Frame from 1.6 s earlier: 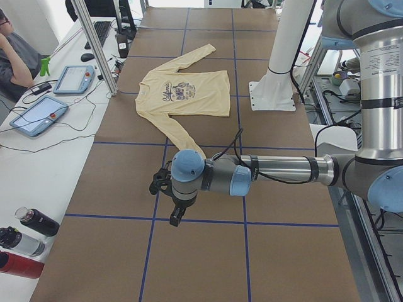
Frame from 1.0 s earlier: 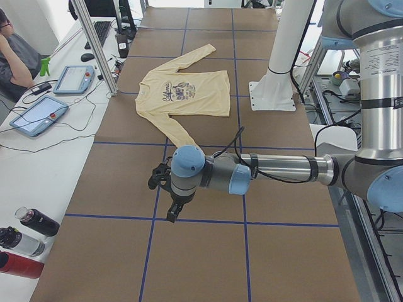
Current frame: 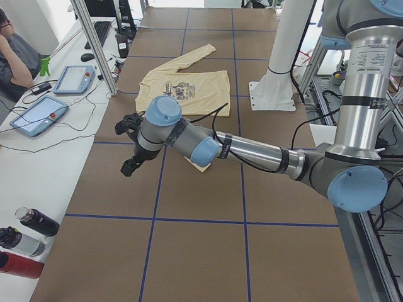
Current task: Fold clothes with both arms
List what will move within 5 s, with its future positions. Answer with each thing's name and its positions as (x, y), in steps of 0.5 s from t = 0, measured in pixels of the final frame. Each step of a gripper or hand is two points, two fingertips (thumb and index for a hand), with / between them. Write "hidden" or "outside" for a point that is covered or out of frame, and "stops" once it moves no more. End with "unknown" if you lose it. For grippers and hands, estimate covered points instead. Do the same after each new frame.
person's hand: (2, 35)/(0, 31) (2, 36)/(0, 32) (2, 37)/(0, 32) (8, 38)/(7, 34) (21, 39)/(22, 37) (34, 40)/(36, 41) (34, 39)/(36, 39) (22, 35)/(22, 33) (11, 31)/(8, 28) (8, 33)/(6, 29) (6, 35)/(3, 30)
robot's left gripper: (127, 172)/(146, 158) (121, 164)/(141, 150) (122, 165)/(142, 152) (123, 166)/(142, 152) (123, 167)/(142, 154) (123, 168)/(143, 154) (123, 168)/(143, 154) (124, 169)/(143, 155) (124, 170)/(144, 157) stops
robot's right gripper: (198, 0)/outside (197, 6)/(195, 0) (202, 22)/(200, 17) (207, 36)/(207, 31) (208, 45)/(208, 40) (208, 47)/(207, 43) (208, 46)/(207, 44) (208, 46)/(208, 43) stops

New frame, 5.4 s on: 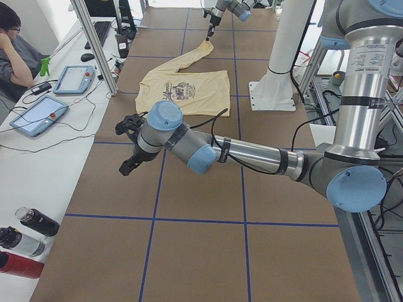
robot's left gripper: (126, 173)/(145, 159) (126, 173)/(145, 159) (126, 173)/(145, 159) (126, 173)/(145, 159) (126, 174)/(145, 160) (127, 175)/(145, 161) (127, 176)/(145, 161) (127, 175)/(145, 161) (128, 168)/(146, 154) (145, 154)/(160, 140) (161, 152)/(171, 137)
robot's right gripper: (205, 41)/(205, 41) (186, 44)/(186, 44) (168, 49)/(168, 48) (153, 61)/(153, 61) (154, 83)/(154, 82) (159, 96)/(159, 95) (158, 99)/(158, 98) (155, 99)/(158, 93) (156, 85)/(160, 76) (167, 58)/(168, 50) (186, 27)/(185, 21)

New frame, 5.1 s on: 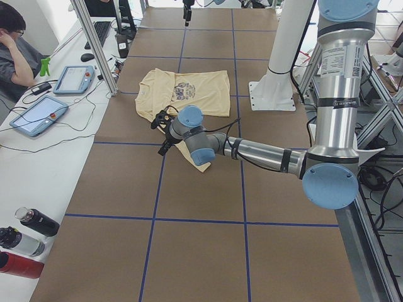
person's hand: (6, 35)/(2, 30) (26, 36)/(27, 35) (41, 37)/(45, 39) (45, 40)/(49, 42) (46, 41)/(50, 44) (44, 40)/(48, 42) (42, 38)/(47, 41) (24, 36)/(23, 35) (7, 36)/(4, 33) (2, 37)/(0, 33) (2, 36)/(0, 32)
robot's left gripper: (163, 153)/(173, 138) (177, 164)/(185, 150) (187, 170)/(193, 157) (195, 170)/(198, 162) (196, 170)/(198, 164) (198, 171)/(199, 165) (199, 172)/(201, 166) (200, 173)/(201, 168) (201, 169)/(201, 169) (199, 159)/(199, 159) (175, 127)/(175, 127)
robot's right gripper: (188, 24)/(186, 17) (197, 7)/(193, 1) stops

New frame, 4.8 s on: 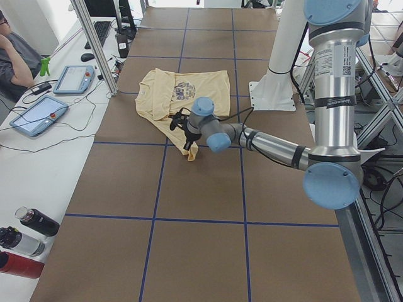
robot's left gripper: (184, 143)/(184, 143) (168, 104)/(168, 104) (155, 78)/(155, 78) (141, 53)/(141, 53) (154, 49)/(154, 49) (162, 54)/(162, 54) (163, 50)/(163, 50) (163, 54)/(162, 43) (168, 66)/(170, 55) (180, 84)/(185, 73) (191, 98)/(196, 85)
robot's right gripper: (198, 6)/outside (198, 6)/outside (198, 6)/outside (198, 6)/outside (198, 6)/outside (198, 6)/(195, 0) (198, 6)/(195, 0) (198, 6)/outside (197, 5)/outside (195, 13)/(195, 8) (204, 29)/(205, 24)

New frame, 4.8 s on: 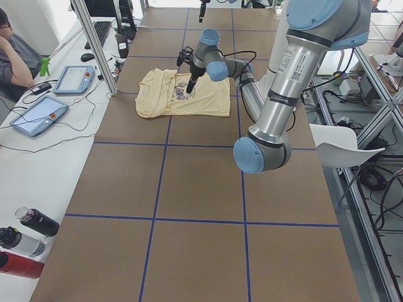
robot's left gripper: (187, 92)/(193, 80) (199, 105)/(202, 92) (215, 113)/(216, 100) (219, 120)/(219, 109) (225, 118)/(225, 110) (228, 117)/(228, 111) (229, 116)/(229, 112) (229, 113)/(229, 112) (229, 111)/(229, 111) stops
robot's right gripper: (200, 22)/(200, 18) (213, 37)/(214, 32) (220, 46)/(221, 40) (220, 47)/(221, 41) (220, 47)/(221, 41) (220, 47)/(221, 41) (220, 47)/(221, 41) (220, 49)/(220, 43) (220, 57)/(220, 51) (222, 64)/(222, 59) (224, 70)/(225, 66)

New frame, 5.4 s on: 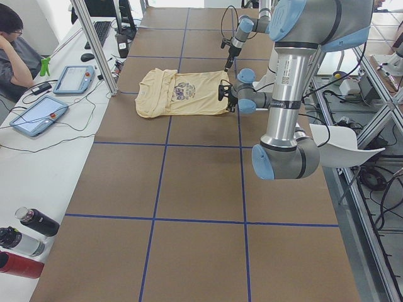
yellow long-sleeved shirt: (183, 93) (183, 93) (183, 93) (183, 93) (183, 93) (189, 91) (196, 89) (204, 87) (220, 86) (214, 88) (207, 90)
robot's left gripper: (227, 109)/(227, 109) (227, 110)/(227, 110) (227, 110)/(227, 110) (227, 110)/(227, 109) (227, 109)/(227, 109) (228, 108)/(228, 108) (232, 101)/(232, 101) (251, 91)/(251, 91) (266, 84)/(266, 83) (240, 86)/(240, 86) (215, 83)/(215, 83)
robot's right gripper: (226, 72)/(226, 68) (228, 74)/(228, 70) (228, 74)/(228, 71) (226, 74)/(227, 71) (225, 74)/(225, 71) (225, 73)/(225, 73) (227, 65)/(227, 65) (249, 51)/(249, 51) (256, 44)/(256, 44) (235, 52)/(235, 52) (216, 52)/(216, 52)

